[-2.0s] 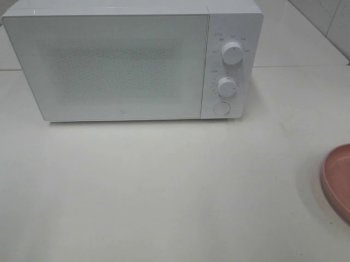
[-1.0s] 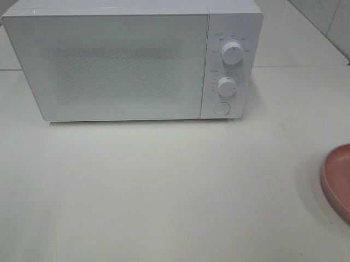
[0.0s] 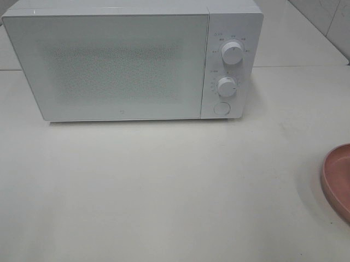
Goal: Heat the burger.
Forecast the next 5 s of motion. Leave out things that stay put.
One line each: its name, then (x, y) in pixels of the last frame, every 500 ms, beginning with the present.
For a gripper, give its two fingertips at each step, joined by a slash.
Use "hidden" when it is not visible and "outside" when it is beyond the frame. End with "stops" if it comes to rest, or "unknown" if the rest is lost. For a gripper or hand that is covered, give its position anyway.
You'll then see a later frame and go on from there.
black robot gripper: outside outside outside (323, 98)/(326, 98) (299, 104)/(302, 104) (270, 107)/(274, 107) (249, 106)/(252, 106) (233, 103)/(236, 103) (227, 101)/(230, 102) (226, 105)/(228, 108) (225, 112)/(227, 115)

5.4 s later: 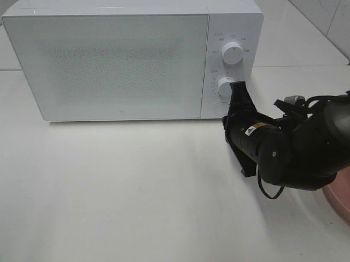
white microwave door: (113, 68) (113, 68) (113, 68) (113, 68) (113, 68) (113, 68) (110, 78) (93, 99) (57, 124) (30, 139) (30, 139)
black robot gripper: (225, 118)/(225, 121) (224, 113)/(224, 117) (223, 109)/(224, 112) (222, 107)/(223, 110) (221, 107)/(222, 110) (220, 107)/(221, 110) (220, 107)/(220, 110) (219, 106)/(220, 110) (220, 107)/(220, 110) (220, 117)/(221, 120) (221, 130)/(223, 133)

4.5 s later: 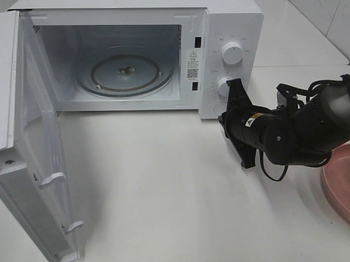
pink plate: (349, 187) (349, 187) (349, 187) (349, 187) (349, 187) (349, 187) (349, 187) (349, 187) (349, 187) (349, 183) (349, 172)
black robot gripper: (220, 117)/(221, 120) (221, 130)/(223, 133) (229, 162)/(232, 163) (275, 202)/(295, 194) (299, 191)/(325, 179) (315, 189)/(344, 174) (313, 197)/(343, 182) (310, 202)/(341, 189) (322, 201)/(337, 193) (332, 201)/(340, 194) (340, 196)/(346, 189)

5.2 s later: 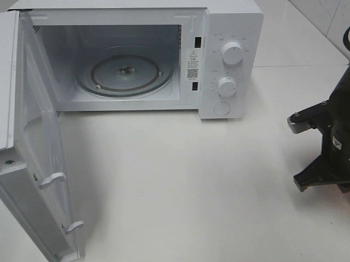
pink plate: (349, 165) (349, 156) (346, 154) (321, 155) (282, 146) (243, 143) (212, 140) (199, 137) (190, 136) (181, 128) (169, 116)
burger: hidden hidden hidden hidden (285, 114) (233, 114) (197, 115) (183, 113) (173, 114) (164, 107) (152, 96)
black robot gripper: (345, 191)/(349, 184) (345, 183)/(349, 176) (329, 183)/(333, 176) (310, 181)/(313, 171) (287, 165)/(289, 155) (258, 156)/(258, 146) (234, 147)/(233, 137) (227, 139)/(226, 130) (226, 133)/(224, 123) (219, 121)/(217, 111) (204, 109)/(202, 100)

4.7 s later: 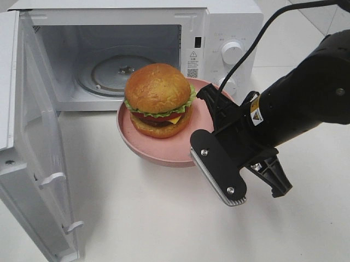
pink plate: (176, 121) (164, 113) (152, 106) (140, 98) (130, 89) (129, 82) (129, 75) (129, 70) (128, 71) stops
burger: (159, 100) (148, 92) (138, 85) (128, 77) (120, 67) (118, 62) (118, 56) stops
black robot gripper: (213, 114)/(211, 104) (198, 106)/(196, 97) (184, 99)/(183, 91) (169, 91)/(168, 83) (156, 83)/(155, 76) (149, 79)/(148, 71) (145, 75)/(145, 68) (142, 72)/(142, 65) (141, 77)/(140, 63) (139, 87)/(138, 55) (140, 97)/(140, 48)

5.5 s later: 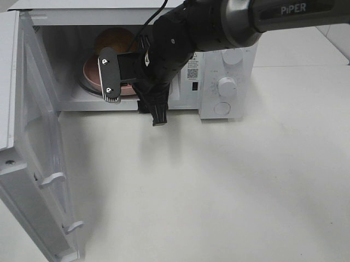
black robot gripper: (142, 107)/(143, 41) (157, 112)/(158, 38) (175, 123)/(183, 40) (203, 147)/(236, 58) (238, 153)/(290, 71) (311, 174)/(349, 98) outside outside outside outside outside

